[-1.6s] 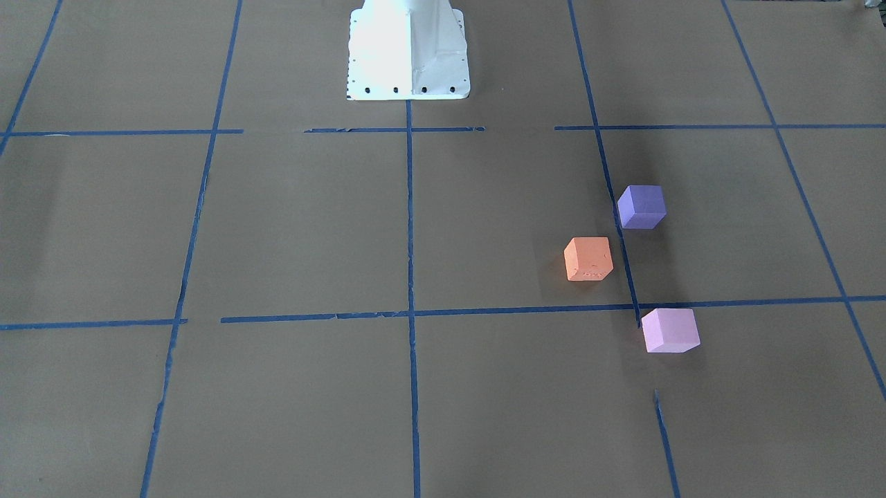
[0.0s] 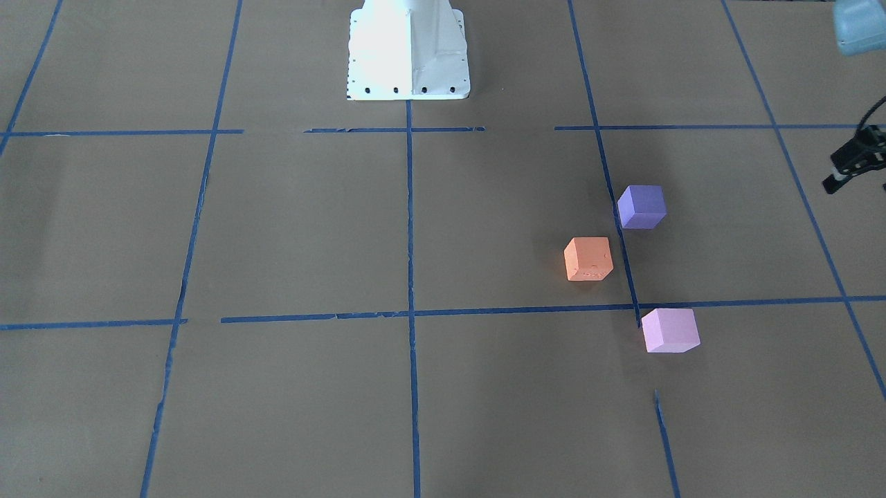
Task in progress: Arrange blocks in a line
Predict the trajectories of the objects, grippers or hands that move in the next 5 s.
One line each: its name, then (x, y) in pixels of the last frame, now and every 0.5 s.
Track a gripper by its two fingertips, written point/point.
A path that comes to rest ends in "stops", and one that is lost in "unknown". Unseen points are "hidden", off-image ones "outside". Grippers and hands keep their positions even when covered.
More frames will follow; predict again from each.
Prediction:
orange cube: (588, 259) (588, 259) (588, 259) (588, 259) (588, 259) (588, 259) (588, 259) (588, 259) (597, 260) (622, 261) (683, 258)
robot's left gripper: (882, 193)/(827, 189) (701, 216)/(650, 206) (642, 239)/(593, 226) (621, 245)/(574, 233) (618, 252)/(572, 243) (610, 254)/(565, 248) (604, 253)/(559, 248) (600, 252)/(558, 249) (594, 255)/(567, 253) (627, 250)/(598, 248) (707, 255)/(674, 250)

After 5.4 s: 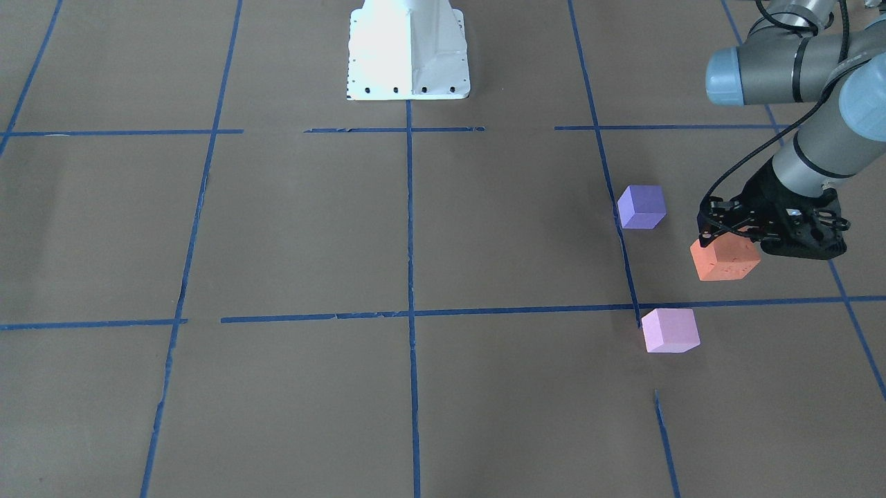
orange cube: (725, 256) (700, 257) (675, 258) (659, 260) stops
robot's left gripper: (734, 247)/(702, 243) (732, 251)/(702, 249) (683, 250)/(657, 247) (664, 253)/(638, 250) (660, 257)/(635, 253) (671, 257)/(628, 250) (674, 247)/(629, 238) (766, 254)/(710, 241) outside/(837, 254) outside outside

